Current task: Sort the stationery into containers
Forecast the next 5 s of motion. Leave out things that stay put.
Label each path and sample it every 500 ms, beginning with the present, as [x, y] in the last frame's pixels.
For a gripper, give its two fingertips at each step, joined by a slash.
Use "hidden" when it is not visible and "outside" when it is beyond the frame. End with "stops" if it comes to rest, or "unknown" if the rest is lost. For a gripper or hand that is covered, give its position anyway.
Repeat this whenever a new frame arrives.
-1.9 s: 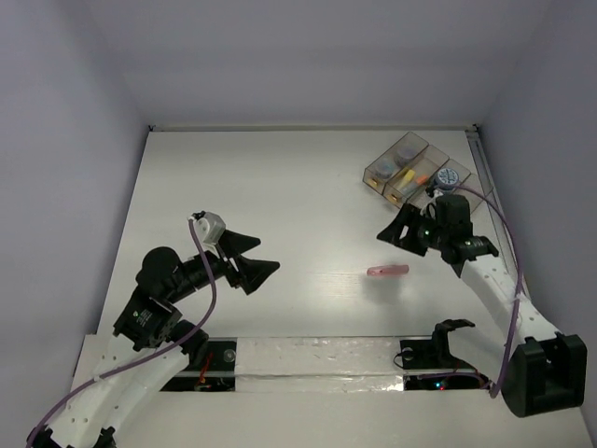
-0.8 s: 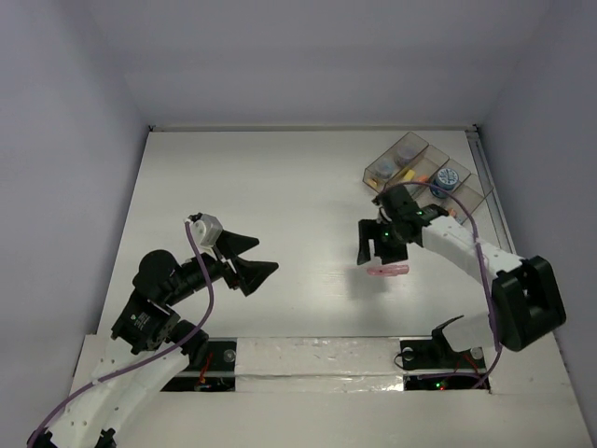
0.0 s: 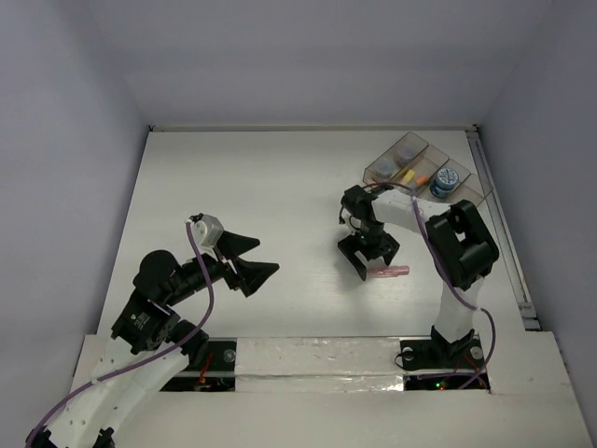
pink translucent stationery item: [388, 272] [386, 267] [377, 252] [365, 240] [348, 233] [334, 227] [328, 228] [323, 229] [321, 228] [320, 226] [315, 231]
robot's left gripper: [261, 241]/[278, 263] [260, 242]/[278, 263] [259, 240]/[277, 260] [262, 239]/[279, 253] [287, 247]/[297, 252] [307, 247]/[322, 259] [300, 237]/[320, 249] [308, 234]/[325, 245] [316, 237]/[320, 239] stops
robot's right gripper: [364, 279]/[387, 264] [376, 277]/[388, 268] [374, 257]/[378, 254] [349, 217]/[354, 217] [349, 195]/[354, 195] [338, 204]/[341, 205] [331, 202]/[333, 202] [330, 204]/[332, 204] [330, 203]/[332, 204] [328, 203]/[330, 203] [318, 211]/[321, 211]

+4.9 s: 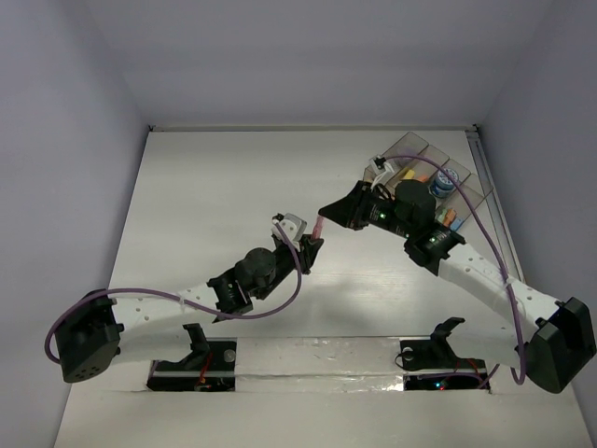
pink translucent stationery item: [316, 231] [311, 231] [304, 231] [302, 231] hidden [303, 205] [343, 195] [438, 202] [461, 209] stops
robot's left gripper: [318, 235]/[322, 238] [314, 236]/[318, 238] [306, 233]/[310, 235] [302, 232]/[306, 234] [301, 232]/[305, 235] [303, 220]/[308, 222] [288, 209]/[313, 226] [293, 241]/[315, 262] [289, 241]/[309, 264] [291, 242]/[312, 265] [296, 237]/[318, 257]
robot's right gripper: [319, 211]/[321, 211] [312, 214]/[315, 214] [305, 213]/[308, 213] [305, 216]/[308, 215] [302, 219]/[305, 219] [303, 193]/[307, 193] [336, 176]/[340, 178] [467, 182]/[471, 186] [477, 192]/[481, 196] [460, 178]/[478, 198] [446, 187]/[446, 187]

